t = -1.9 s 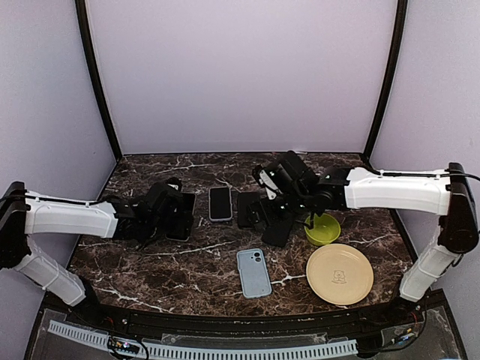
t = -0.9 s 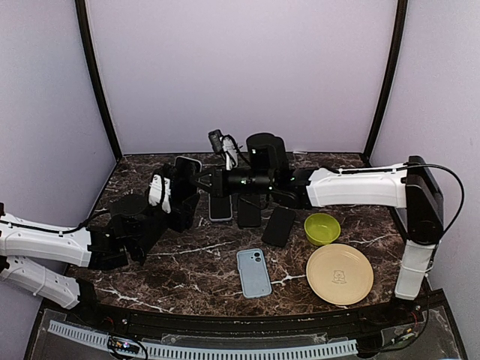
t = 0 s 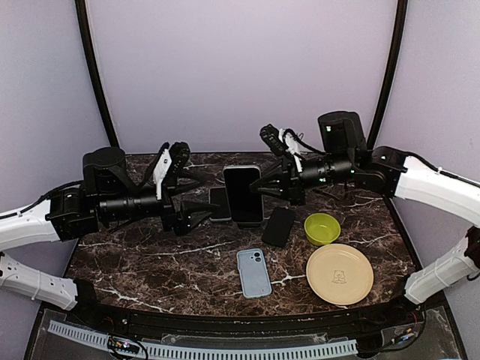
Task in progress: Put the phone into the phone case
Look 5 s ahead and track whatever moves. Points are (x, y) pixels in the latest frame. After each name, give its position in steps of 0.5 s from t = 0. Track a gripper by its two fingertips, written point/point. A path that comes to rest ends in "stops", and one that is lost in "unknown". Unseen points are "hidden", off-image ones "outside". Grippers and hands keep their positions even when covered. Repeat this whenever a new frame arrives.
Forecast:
black-screen smartphone: (244, 194) (259, 185) (257, 178) (253, 173) (246, 177) (240, 180) (232, 171) (225, 164) (224, 162) (225, 164) (232, 151)
left gripper: (216, 208)/(205, 181) (235, 213)/(233, 193) (237, 211)/(234, 187) (235, 209)/(229, 183) (232, 207)/(225, 187) (231, 200)/(226, 196) (224, 190)/(221, 187) (218, 183)/(215, 179) (215, 181)/(213, 177) (217, 185)/(209, 173) (221, 186)/(201, 166)
right gripper: (250, 188)/(253, 184) (267, 178)/(270, 175) (267, 172)/(270, 168) (263, 166)/(266, 163) (256, 170)/(259, 166) (249, 173)/(254, 168) (233, 173)/(249, 157) (215, 169)/(242, 154) (205, 162)/(238, 155) (206, 161)/(239, 157) (214, 147)/(245, 145)

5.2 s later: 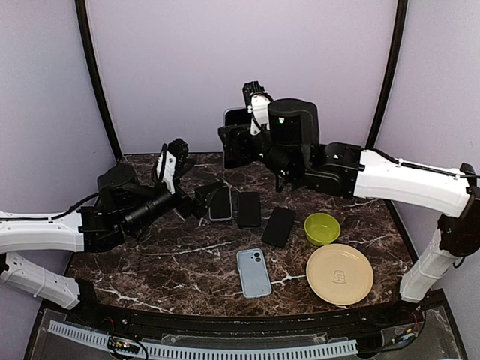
black-screen smartphone: (239, 138) (244, 179) (247, 232) (250, 261) (252, 268) (253, 270) (253, 271) (253, 272) (253, 272) (255, 272) (260, 271)
left gripper: (222, 184)/(197, 164) (216, 178)/(190, 166) (207, 173)/(182, 166) (206, 170)/(181, 165) stops
right gripper: (221, 133)/(251, 131) (228, 174)/(258, 171) (231, 230)/(261, 227) (233, 261)/(262, 257) (235, 268)/(264, 264) (235, 270)/(265, 266) (235, 271)/(265, 267) (235, 270)/(265, 267) (235, 271)/(266, 267) (236, 272)/(269, 268) (239, 272)/(274, 267)

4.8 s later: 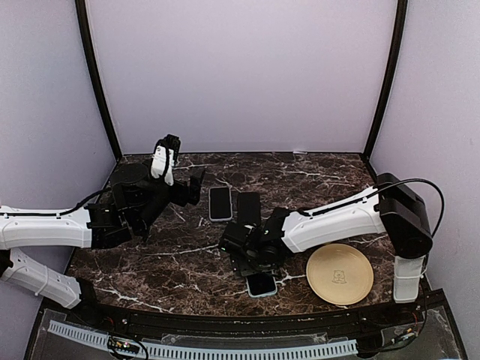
left gripper: (205, 169)/(179, 164) (205, 169)/(180, 165) (206, 170)/(180, 165) (215, 191)/(195, 185) (230, 227)/(220, 220) (243, 258)/(243, 250) (251, 262)/(252, 254) (241, 254)/(243, 246) (209, 224)/(216, 207) stops
right gripper: (238, 272)/(273, 268) (241, 270)/(276, 266) (245, 269)/(279, 263) (252, 262)/(278, 257) (261, 251)/(275, 247) (269, 243)/(273, 240) (273, 247)/(277, 243) (269, 242)/(273, 239) (254, 286)/(279, 281) (248, 293)/(286, 287) (249, 283)/(284, 277)

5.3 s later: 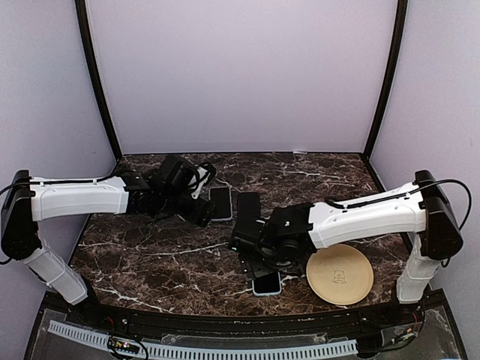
black-screen smartphone: (265, 269) (265, 269) (266, 269) (261, 261) (252, 206) (240, 182) (229, 178) (221, 177) (222, 186) (220, 211) (221, 224)
light blue phone case: (265, 271) (265, 271) (266, 271) (261, 262) (252, 206) (240, 182) (229, 178) (221, 177) (222, 185) (220, 210) (221, 223)
left gripper: (205, 224)/(214, 206) (205, 224)/(214, 206) (205, 224)/(214, 206) (202, 224)/(211, 206) (210, 190)/(202, 172) (214, 175)/(200, 161) (213, 174)/(202, 166) (213, 174)/(205, 170) (215, 183)/(210, 179) (215, 208)/(212, 203) (216, 220)/(213, 215)
right gripper: (249, 277)/(283, 272) (248, 279)/(283, 274) (249, 281)/(282, 276) (247, 274)/(277, 270) (238, 224)/(269, 220) (228, 204)/(259, 198) (218, 202)/(248, 194) (210, 201)/(240, 191) (217, 202)/(246, 185) (226, 209)/(246, 176) (215, 220)/(226, 202)

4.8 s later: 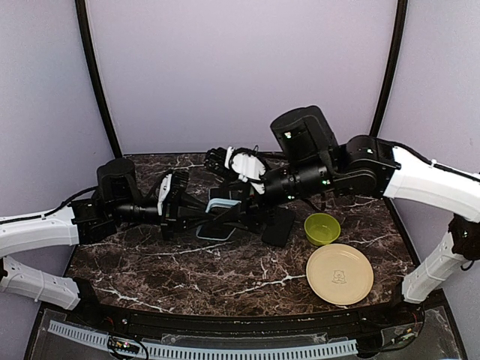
black-screen smartphone: (219, 220) (223, 228) (221, 218) (220, 216) (220, 217) (221, 217) (223, 217) (227, 227) (231, 236) (236, 251) (243, 265)
light blue phone case: (219, 220) (223, 227) (221, 218) (220, 214) (220, 216) (221, 216) (223, 217) (227, 226) (231, 236) (236, 251) (243, 265)
left gripper: (215, 217)/(212, 212) (217, 223)/(214, 219) (215, 215)/(212, 210) (213, 212)/(210, 207) (213, 212)/(211, 208) (218, 215)/(215, 211) (219, 209)/(212, 203) (216, 194)/(202, 186) (213, 180)/(192, 168) (212, 174)/(187, 159) (212, 176)/(187, 161)
right gripper: (213, 222)/(226, 196) (218, 218)/(226, 208) (223, 225)/(238, 206) (229, 216)/(237, 207) (231, 212)/(236, 207) (232, 212)/(236, 207) (235, 219)/(239, 213) (235, 226)/(240, 220) (236, 233)/(240, 228) (241, 245)/(245, 240) (250, 259)/(253, 253)

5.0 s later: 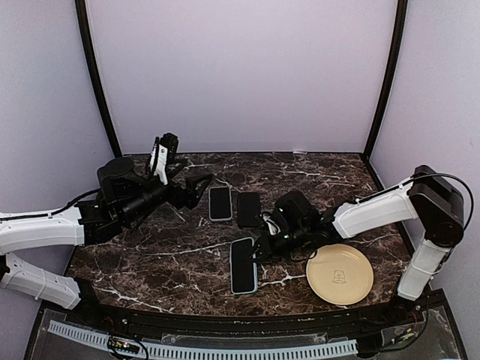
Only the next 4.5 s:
left gripper: (212, 176)/(187, 161) (212, 176)/(187, 161) (214, 177)/(188, 162) (205, 176)/(183, 166) (172, 175)/(156, 172) (134, 177)/(122, 176) (133, 183)/(120, 183) (132, 190)/(119, 189) stops
right gripper: (251, 259)/(253, 253) (255, 262)/(258, 256) (247, 237)/(246, 221) (261, 193)/(261, 176) (310, 160)/(314, 149) (355, 168)/(359, 156) (361, 184)/(366, 171) (367, 200)/(372, 187) (367, 204)/(371, 191) (365, 205)/(367, 191)

